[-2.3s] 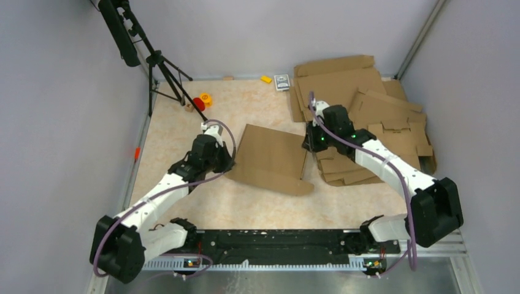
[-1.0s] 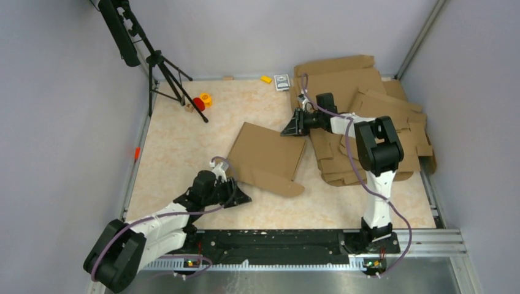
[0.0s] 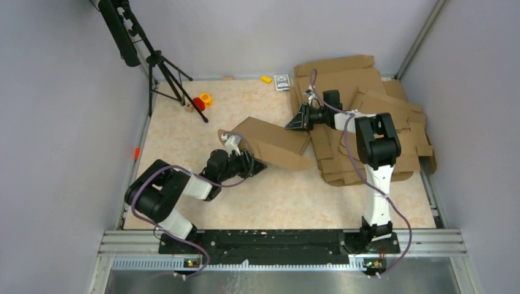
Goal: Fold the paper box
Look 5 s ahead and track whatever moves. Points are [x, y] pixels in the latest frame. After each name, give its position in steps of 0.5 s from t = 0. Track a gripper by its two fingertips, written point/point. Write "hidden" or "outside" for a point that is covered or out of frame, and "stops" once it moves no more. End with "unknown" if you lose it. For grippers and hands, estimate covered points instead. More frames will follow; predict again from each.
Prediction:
brown cardboard box: [269, 145] [269, 146] [269, 148] [270, 149] [262, 152] [254, 154] [247, 156] stops
robot's left gripper: [263, 166]/[267, 165] [266, 150]/[270, 150] [261, 154]/[265, 154] [257, 165]/[261, 166] [254, 171]/[259, 172] [243, 173]/[249, 173] [236, 177]/[242, 176] [236, 176]/[242, 176] [223, 168]/[230, 167] [212, 151]/[227, 145] [208, 138]/[223, 130]
robot's right gripper: [285, 129]/[287, 130] [286, 142]/[288, 143] [280, 153]/[283, 153] [276, 162]/[279, 162] [281, 159]/[285, 158] [272, 151]/[276, 149] [269, 154]/[274, 153] [271, 152]/[278, 150] [269, 140]/[284, 132] [259, 128]/[277, 122] [240, 153]/[262, 142]

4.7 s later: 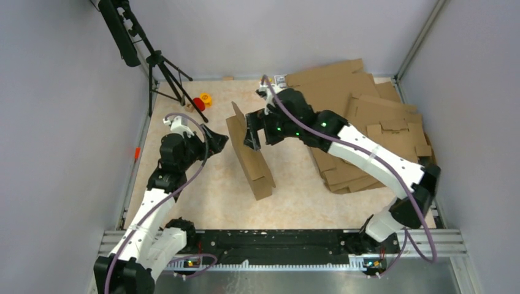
brown cardboard box: [250, 155] [250, 155] [253, 157] [286, 164] [291, 175] stops
robot's left gripper: [211, 143]/[226, 136] [208, 136]/[223, 128] [205, 135]/[220, 128] [216, 131]/[230, 130] [242, 121]/[249, 134] [255, 125]/[262, 143] [262, 135]/[264, 140] [266, 139]/[266, 139] stops
robot's right gripper: [245, 141]/[265, 132] [239, 159]/[261, 146] [248, 164]/[262, 153] [289, 170]/[301, 157] [294, 183]/[305, 169] stops

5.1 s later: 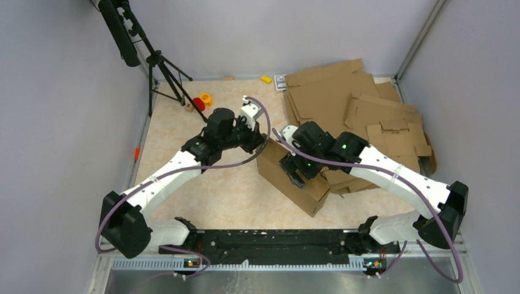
brown cardboard box: [292, 176] [293, 175] [293, 175] [290, 171] [288, 166] [288, 166] [288, 166] stops
robot's left gripper: [266, 140]/[266, 140] [265, 140]/[265, 140] [266, 141]/[266, 141] [257, 142]/[257, 142] [252, 144]/[252, 144] [252, 143]/[252, 143] [253, 142]/[253, 142] [254, 142]/[254, 142] [256, 143]/[256, 143] stops
robot's right gripper: [293, 180]/[307, 165] [310, 177]/[328, 165] [335, 187]/[343, 184] [331, 176]/[332, 176] [329, 163]/[330, 163] [328, 164]/[329, 164] [329, 164]/[329, 164] [331, 165]/[331, 165] [332, 164]/[332, 164] [332, 159]/[332, 159] [334, 158]/[334, 158]

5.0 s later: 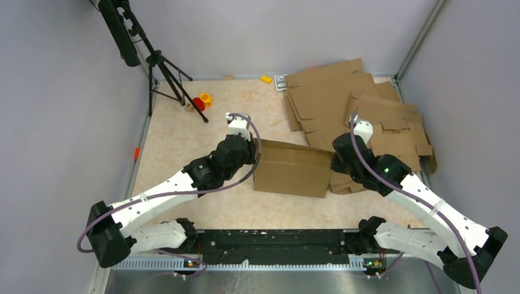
brown cardboard box: [292, 168] [293, 172] [293, 174] [290, 175] [289, 177] [290, 178] [292, 179] [292, 179] [292, 179] [291, 178] [288, 179]
robot's left gripper: [256, 146]/[256, 146] [255, 150]/[255, 150] [254, 155]/[257, 155] [245, 174]/[264, 178] [233, 158]/[253, 156] [250, 164]/[258, 162] [253, 164]/[259, 163] [253, 164]/[259, 163] [254, 168]/[257, 167] [249, 166]/[257, 165] [245, 168]/[249, 168]
robot's right gripper: [334, 158]/[334, 158] [333, 163]/[333, 163] [334, 164]/[334, 164] [331, 163]/[331, 163] [331, 164]/[331, 164] [329, 166]/[333, 166] [325, 166]/[342, 163] [327, 158]/[340, 157] [333, 167]/[336, 167] [332, 159]/[337, 159] [330, 169]/[333, 169]

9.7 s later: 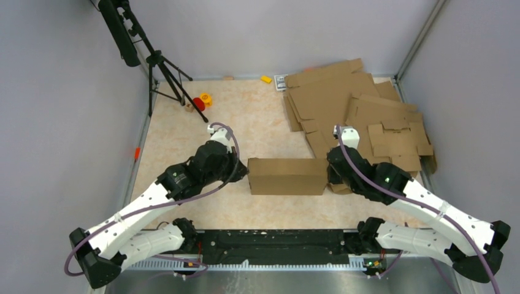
brown cardboard box: [287, 176] [287, 176] [287, 176] [286, 176] [284, 174] [274, 161] [254, 143] [249, 156] [249, 156] [219, 154] [179, 153]
robot's left gripper: [248, 171]/[248, 171] [236, 165]/[248, 165] [238, 171]/[255, 168] [241, 167]/[255, 163] [248, 164]/[256, 161] [236, 158]/[244, 157] [211, 137]/[234, 140] [229, 158]/[245, 158] [306, 153]/[306, 153] [275, 152]/[275, 152] [213, 157]/[213, 157]
robot's right gripper: [329, 168]/[329, 168] [322, 161]/[336, 159] [318, 165]/[334, 166] [316, 161]/[330, 166] [321, 163]/[326, 164] [308, 156]/[312, 157] [288, 143]/[295, 141] [302, 166]/[316, 163] [334, 154]/[347, 156] [336, 155]/[349, 158] [330, 154]/[343, 157]

